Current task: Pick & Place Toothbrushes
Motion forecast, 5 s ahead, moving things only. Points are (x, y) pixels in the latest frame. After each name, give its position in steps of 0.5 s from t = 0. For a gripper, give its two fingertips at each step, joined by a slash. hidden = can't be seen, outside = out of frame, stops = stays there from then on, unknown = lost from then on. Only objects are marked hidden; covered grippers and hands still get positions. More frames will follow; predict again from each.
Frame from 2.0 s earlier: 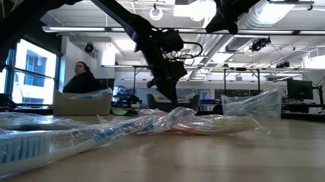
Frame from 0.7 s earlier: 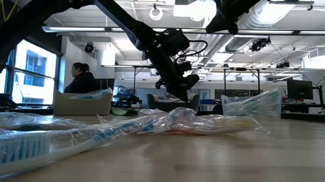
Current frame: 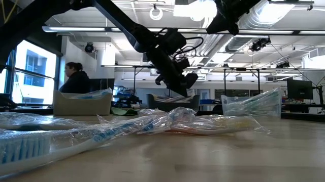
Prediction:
robot's left gripper: (185, 95)/(185, 95) (185, 96)/(185, 96) (185, 72)/(185, 72) (176, 46)/(176, 46) (182, 46)/(182, 46) (169, 39)/(169, 39) (150, 36)/(150, 36) (132, 25)/(132, 25) (107, 11)/(107, 11) outside outside
robot's right gripper: (207, 31)/(208, 33) (207, 32)/(208, 34) (209, 34)/(210, 36) (212, 37)/(213, 39) (212, 37)/(213, 39) (212, 37)/(213, 39) (212, 37)/(213, 39) (210, 35)/(211, 37) stops

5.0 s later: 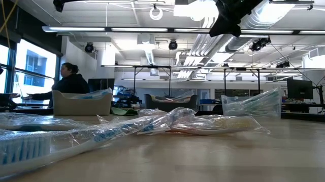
wrapped green toothbrush: (204, 119) (204, 119) (204, 119) (204, 119) (204, 119) (204, 119) (204, 119) (204, 119) (212, 112) (206, 104) (196, 98)
robot's left gripper: outside (89, 5)/(89, 5) (88, 8)/(88, 8) (88, 8)/(88, 8) (88, 8)/(88, 8) (86, 11)/(86, 11) (86, 12)/(86, 12) stops
robot's right gripper: (209, 34)/(210, 36) (204, 29)/(205, 31) (197, 19)/(197, 19) (190, 24)/(190, 24) (187, 40)/(187, 40) (188, 77)/(188, 77) (191, 100)/(197, 100) (188, 113)/(195, 112) (193, 119)/(199, 119) (194, 121)/(195, 121) (185, 112)/(185, 112)

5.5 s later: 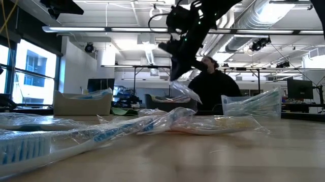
wrapped green toothbrush: (185, 91) (189, 63) (227, 66) (242, 68) (246, 75) (249, 82) (250, 88) (252, 97) (253, 100) stops
robot's right gripper: (173, 80)/(173, 81) (179, 50)/(179, 50) (211, 55)/(211, 55) (226, 59)/(226, 59) (230, 69)/(230, 69) (236, 78)/(236, 78) (235, 81)/(235, 81) (237, 83)/(240, 80) (223, 69)/(226, 66) (188, 55)/(191, 57) (182, 49)/(184, 51)

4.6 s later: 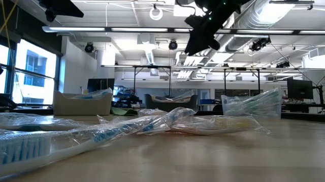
robot's left gripper: (85, 17)/(85, 17) (88, 16)/(88, 16) (88, 17)/(88, 17) (98, 18)/(98, 18) (113, 40)/(113, 40) (95, 39)/(95, 39) (65, 70)/(65, 70) (70, 75)/(70, 75) (82, 73)/(82, 73) (81, 73)/(81, 73) (69, 82)/(69, 82)
robot's right gripper: (186, 53)/(189, 55) (180, 47)/(182, 48) (180, 42)/(180, 42) (182, 43)/(182, 43) (187, 48)/(187, 48) (187, 48)/(187, 48) (188, 51)/(188, 51) (189, 53)/(189, 53) (189, 54)/(190, 54) (190, 54)/(190, 55) (191, 59)/(191, 59)

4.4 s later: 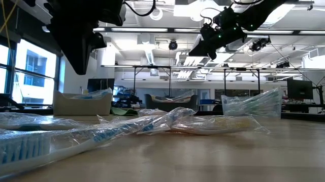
wrapped blue toothbrush: (34, 123) (34, 123) (34, 123) (34, 123) (34, 123) (34, 123) (34, 123) (34, 123) (34, 123) (39, 123) (18, 122)
robot's left gripper: (81, 73)/(81, 73) (78, 78)/(78, 78) (50, 92)/(50, 92) (59, 90)/(59, 90) (53, 104)/(41, 102) (54, 105)/(40, 104) (49, 111)/(34, 110) (36, 122)/(20, 122) (30, 133)/(14, 135) (12, 135)/(10, 135) outside
robot's right gripper: (189, 54)/(190, 54) (191, 57)/(191, 58) (192, 60)/(192, 60) (192, 61)/(192, 61) (193, 62)/(193, 62) (193, 62)/(193, 62) (193, 62)/(193, 62) stops

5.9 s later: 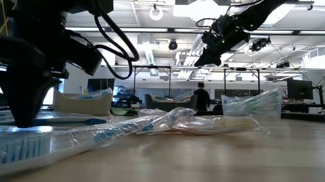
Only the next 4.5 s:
wrapped blue toothbrush: (36, 120) (45, 120) (67, 113) (84, 94) (92, 77) (89, 75) (87, 85) (86, 94) stops
robot's left gripper: (23, 123)/(22, 124) (46, 124)/(46, 124) (66, 114)/(66, 114) (87, 102)/(87, 103) (93, 72)/(93, 72) (90, 73)/(90, 73) (86, 89)/(86, 89) (81, 99)/(82, 99) stops

